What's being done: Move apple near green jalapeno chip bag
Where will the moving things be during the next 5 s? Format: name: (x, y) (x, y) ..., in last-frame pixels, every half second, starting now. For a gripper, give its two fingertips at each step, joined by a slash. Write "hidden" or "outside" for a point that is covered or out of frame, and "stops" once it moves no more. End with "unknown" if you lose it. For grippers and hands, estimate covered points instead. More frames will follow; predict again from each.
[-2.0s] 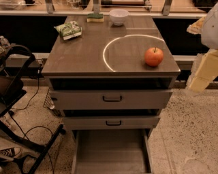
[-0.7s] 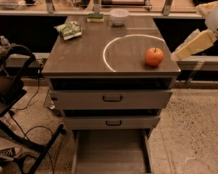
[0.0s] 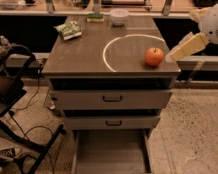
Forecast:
robot gripper: (167, 59)/(190, 14) (157, 58)/(177, 25) (153, 58)/(172, 31) (154, 63)/(171, 38) (151, 69)/(166, 45) (148, 66)/(160, 45) (143, 53)/(149, 42) (143, 51)/(147, 43) (142, 50)/(145, 44) stops

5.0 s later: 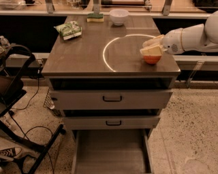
red apple: (152, 55) (150, 57) (151, 57) (150, 56) (149, 54) (148, 53) (147, 51) (146, 28) (138, 13) (122, 10) (116, 10)
robot gripper: (141, 51)/(144, 45) (141, 59)/(152, 38) (141, 62)/(154, 37) (142, 62)/(153, 41) (141, 58)/(147, 46) (140, 57)/(146, 45) (139, 54)/(145, 42) (137, 31)/(144, 20) (128, 13)/(134, 5) (112, 8)/(119, 2) (106, 8)/(113, 1)

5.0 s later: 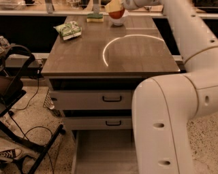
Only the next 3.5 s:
red apple: (116, 10) (105, 21) (98, 29) (96, 30) (93, 30) (92, 31) stops
robot gripper: (106, 8)/(113, 1) (95, 20)/(102, 13) (89, 29)/(95, 22) (87, 30)/(93, 23) (84, 31)/(91, 24) (83, 32)/(89, 24) (82, 32)/(89, 24) (81, 34)/(91, 22)

